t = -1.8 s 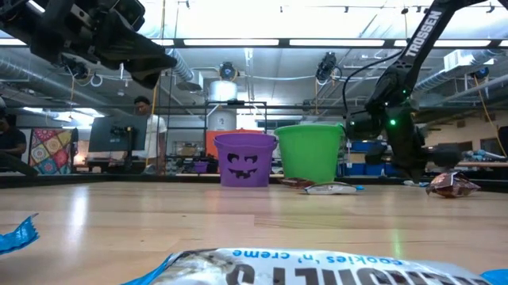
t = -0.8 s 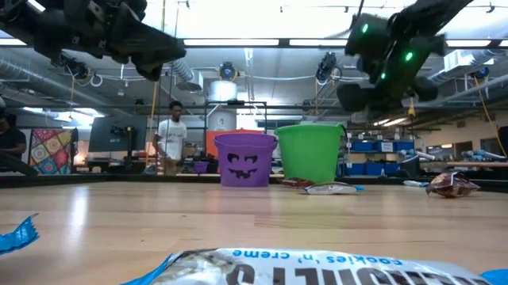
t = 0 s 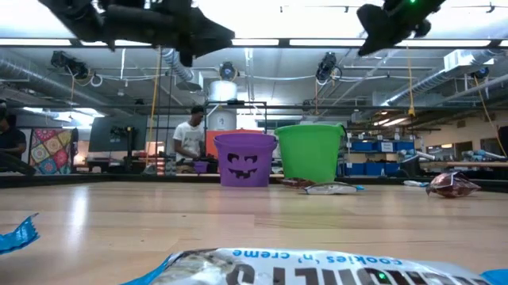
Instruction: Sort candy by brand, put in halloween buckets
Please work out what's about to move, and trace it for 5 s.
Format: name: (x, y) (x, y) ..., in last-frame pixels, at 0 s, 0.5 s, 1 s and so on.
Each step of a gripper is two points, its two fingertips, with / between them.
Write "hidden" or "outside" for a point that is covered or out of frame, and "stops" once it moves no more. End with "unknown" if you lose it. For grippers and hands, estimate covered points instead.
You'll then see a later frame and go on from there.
robot's left gripper: (234, 42)/(237, 34) outside outside outside outside outside outside stops
robot's right gripper: (360, 54)/(360, 54) (378, 28)/(378, 28) outside (330, 19)/(330, 19) (337, 78)/(337, 78) (358, 119)/(358, 119) (371, 138)/(372, 138) (353, 124)/(353, 124) (369, 151)/(369, 151) (381, 170)/(381, 170) (376, 169)/(376, 169)

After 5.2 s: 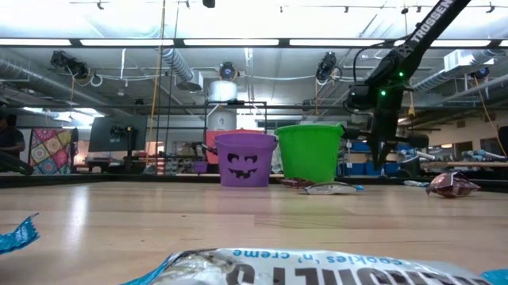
robot's right gripper: (377, 170)/(377, 170) (403, 162)/(403, 162) (424, 176)/(424, 176) (403, 162)/(403, 162) (416, 173)/(416, 173) (413, 180)/(413, 180) (410, 173)/(410, 173) (413, 176)/(413, 176) (412, 184)/(412, 184) (404, 187)/(404, 187) (384, 164)/(384, 164)

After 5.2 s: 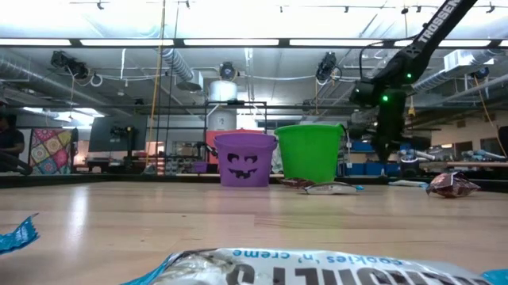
robot's right gripper: (384, 164)/(384, 164) (386, 163)/(386, 163) (406, 161)/(406, 161) (410, 175)/(410, 175) (415, 180)/(415, 180) (411, 182)/(411, 182) (395, 183)/(395, 183) (413, 164)/(413, 164) (384, 135)/(386, 135) (385, 115)/(387, 115) (405, 165)/(414, 165)

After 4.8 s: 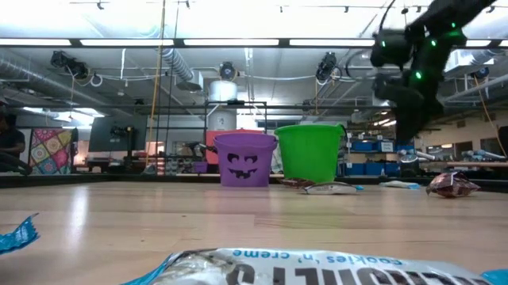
robot's right gripper: (399, 146)/(403, 147) (394, 169)/(410, 169) (392, 180)/(411, 177) (392, 188)/(411, 185) (395, 176)/(414, 171) (398, 187)/(415, 181) (403, 187)/(411, 185) (407, 182)/(408, 182) (403, 139)/(403, 139) (391, 156)/(401, 155) (406, 195)/(423, 193)

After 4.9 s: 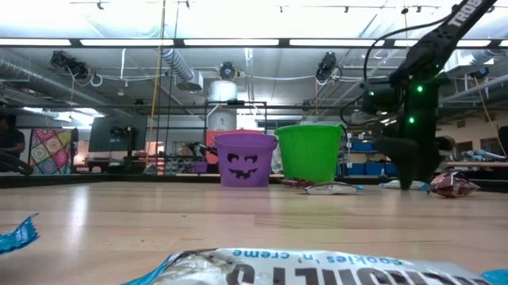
white and blue candy bar: (404, 184) (401, 184) (396, 170) (377, 121) (344, 61) (319, 56) (303, 75) (287, 66) (260, 65) (248, 71) (247, 80)
robot's left gripper: outside outside outside outside outside outside (213, 41)/(219, 35) (228, 31)/(233, 24) outside outside outside
robot's right gripper: (405, 191)/(421, 188) (410, 195)/(418, 194) (415, 186)/(417, 186) (381, 121)/(381, 122) (345, 65)/(345, 65) (319, 55)/(319, 55) (305, 83)/(305, 83) (284, 71)/(284, 71) (253, 69)/(253, 69) (250, 73)/(250, 74) (246, 80)/(248, 82)

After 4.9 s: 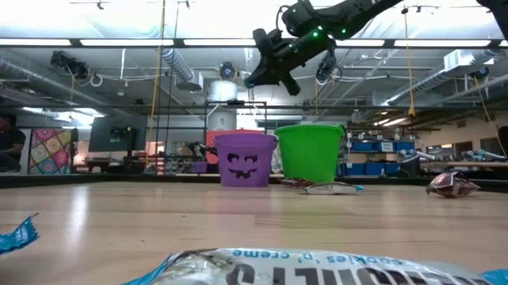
robot's right gripper: (247, 82)/(248, 83) (242, 72)/(247, 79) (239, 56)/(243, 65) (290, 25)/(296, 32) (310, 103)/(319, 109) (315, 136)/(325, 144) (309, 170)/(321, 175) (302, 192)/(315, 197) (304, 170)/(315, 174) (294, 174)/(305, 177) (276, 170)/(286, 176)

